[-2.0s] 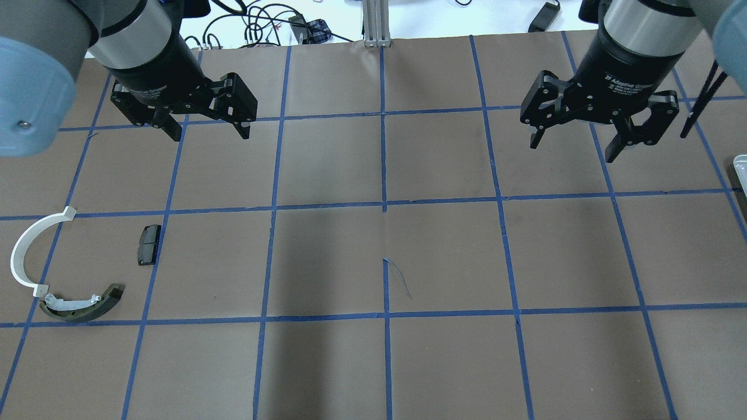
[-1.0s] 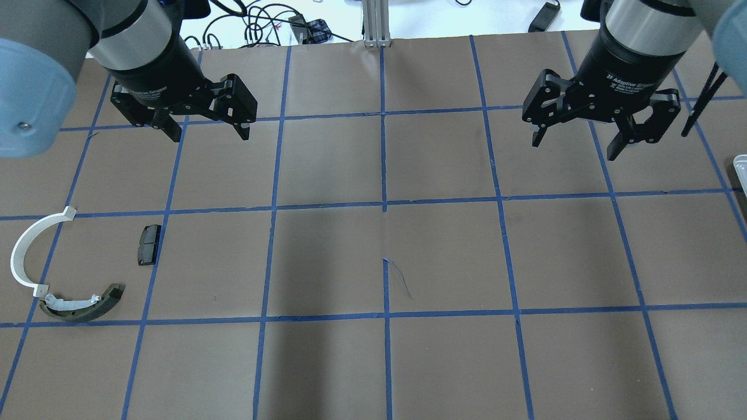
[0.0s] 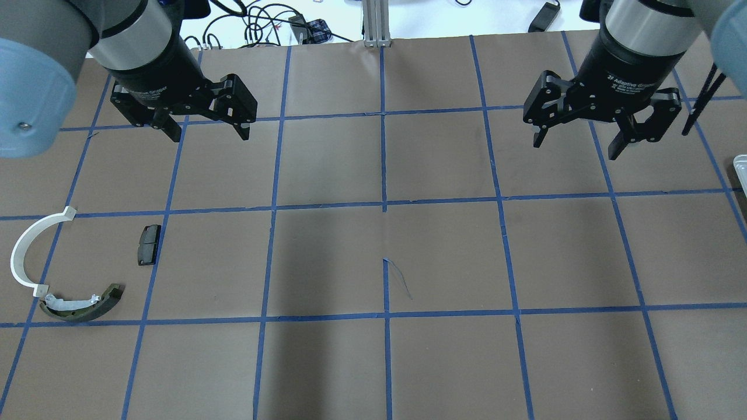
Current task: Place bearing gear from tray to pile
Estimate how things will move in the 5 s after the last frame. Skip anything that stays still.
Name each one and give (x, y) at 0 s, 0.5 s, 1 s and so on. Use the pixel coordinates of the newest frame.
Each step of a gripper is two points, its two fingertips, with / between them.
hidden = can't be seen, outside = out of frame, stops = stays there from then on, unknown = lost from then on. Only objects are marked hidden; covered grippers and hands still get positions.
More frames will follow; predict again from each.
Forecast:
robot's right gripper: (538, 143)/(607, 155) (549, 141)/(617, 153) (638, 130)/(706, 146) (714, 134)/outside outside outside outside outside outside outside outside

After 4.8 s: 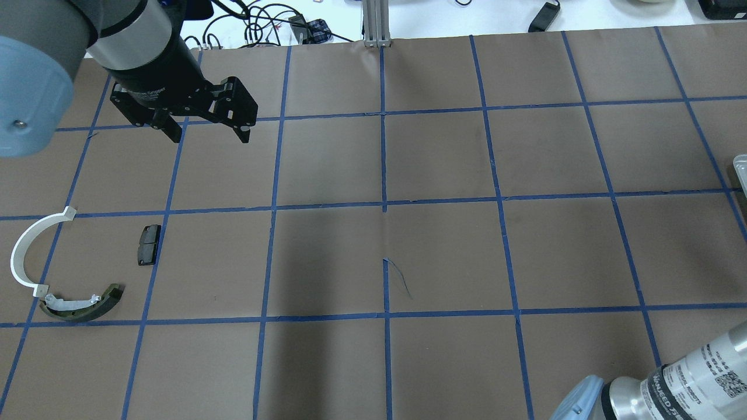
small black bearing gear: hidden hidden hidden hidden (657, 135) (503, 150) (414, 190) (385, 220) (376, 233) stops
robot's left gripper: (183, 137)/(245, 137) (182, 136)/(244, 136) (183, 136)/(245, 135) (183, 136)/(245, 135) (183, 136)/(245, 135) (183, 136)/(245, 135) (182, 136)/(244, 135) (182, 136)/(244, 135) (182, 136)/(244, 135) (185, 135)/(247, 135) (212, 143)/(268, 141)
robot's right gripper: outside outside outside outside (648, 136)/(661, 139) (497, 151)/(509, 155) (410, 192)/(421, 196) (375, 228)/(385, 232) (360, 223)/(385, 231) (386, 185)/(425, 201) (469, 143)/(511, 156)

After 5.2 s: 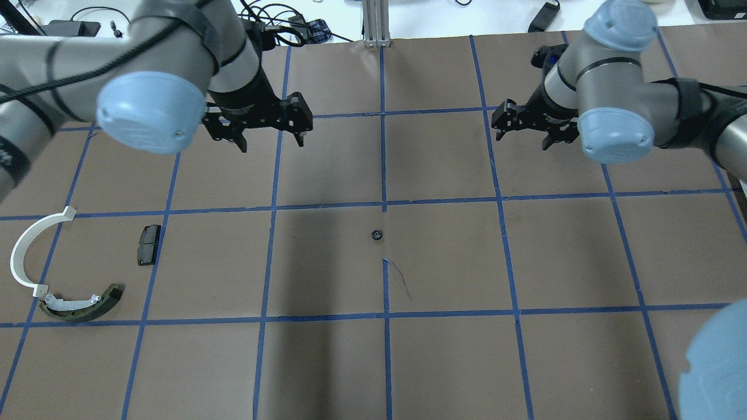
small black bearing gear: (377, 234) (377, 234) (377, 234) (377, 234) (377, 234) (377, 234) (343, 218) (282, 218) (212, 227) (143, 235) (125, 237)
robot's left gripper: (241, 147)/(293, 142) (315, 186)/(360, 180) (333, 219)/(375, 214) (350, 231)/(390, 226) (359, 234)/(397, 231) (371, 235)/(383, 234) (351, 220)/(362, 219) (251, 206)/(262, 205) (143, 220)/(154, 219) (109, 230)/(121, 229) (74, 226)/(109, 227)
robot's right gripper: (499, 138)/(542, 147) (599, 142)/(643, 145) (677, 160)/(717, 150) (738, 186)/outside outside outside outside outside outside outside outside

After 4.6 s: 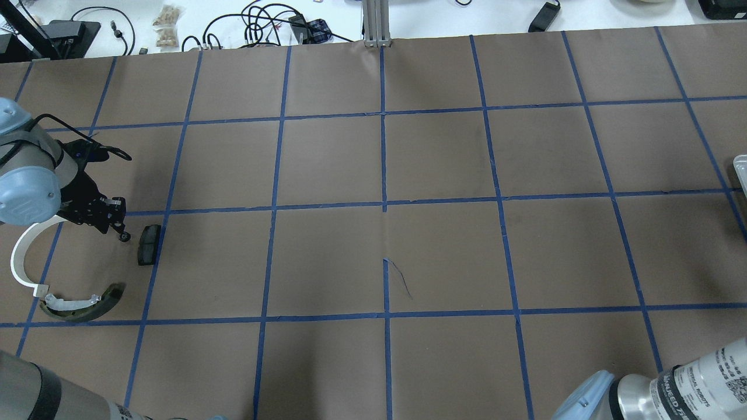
small black bearing gear: hidden hidden hidden hidden (624, 159) (558, 171) (456, 190) (400, 211) (363, 233) (362, 240) (364, 241)
robot's left gripper: (108, 230)/(121, 230) (68, 216)/(110, 217) (81, 166)/(128, 163) (130, 135)/(187, 133) (164, 117)/(224, 116) (179, 112)/(237, 108) (179, 115)/(237, 111) (172, 112)/(231, 109) (169, 126)/(229, 123) (175, 134)/(234, 131) (213, 176)/(268, 173)
robot's right gripper: outside outside outside outside (668, 163)/(671, 156) (549, 170)/(556, 165) (455, 192)/(464, 189) (397, 213)/(407, 212) (367, 235)/(377, 233) (360, 234)/(376, 232) (370, 204)/(410, 200)

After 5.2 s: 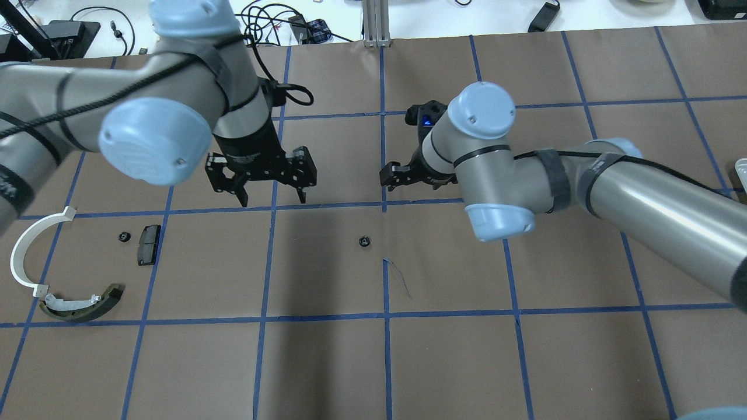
small black bearing gear: (364, 241) (364, 241) (364, 241) (364, 241) (364, 241) (334, 234) (287, 223) (240, 212) (170, 215) (116, 223) (108, 229)
robot's left gripper: (245, 200)/(298, 196) (319, 234)/(364, 227) (342, 243)/(384, 235) (345, 247)/(385, 239) (350, 247)/(380, 241) (360, 238)/(370, 236) (310, 222)/(321, 220) (229, 215)/(240, 214) (161, 218)/(172, 218) (105, 227)/(115, 229) (102, 231)/(112, 233)
robot's right gripper: (393, 186)/(434, 185) (486, 148)/(533, 153) (522, 129)/(575, 137) (528, 116)/(584, 128) (531, 105)/(594, 119) (521, 110)/(582, 122) (523, 136)/(583, 145) (524, 127)/(586, 138) (527, 136)/(589, 146) (529, 145)/(592, 155) (530, 146)/(594, 157)

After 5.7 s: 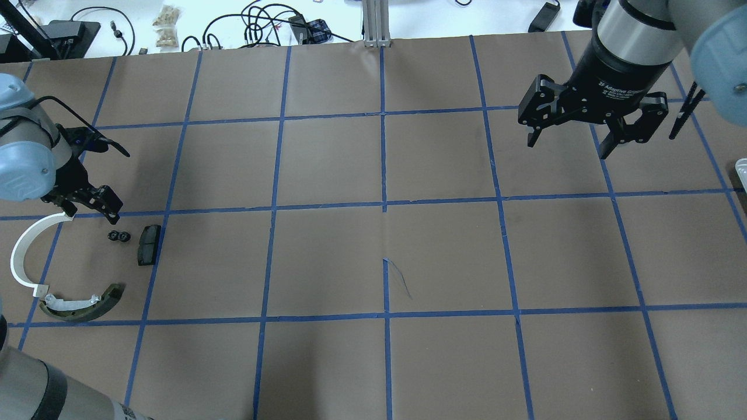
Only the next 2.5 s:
robot's left gripper: (77, 216)/(114, 222) (72, 182)/(118, 183) (113, 143)/(173, 138) (152, 145)/(215, 141) (158, 136)/(219, 136) (157, 134)/(219, 133)
robot's right gripper: (532, 143)/(598, 154) (533, 156)/(599, 167) (535, 163)/(602, 174) stops

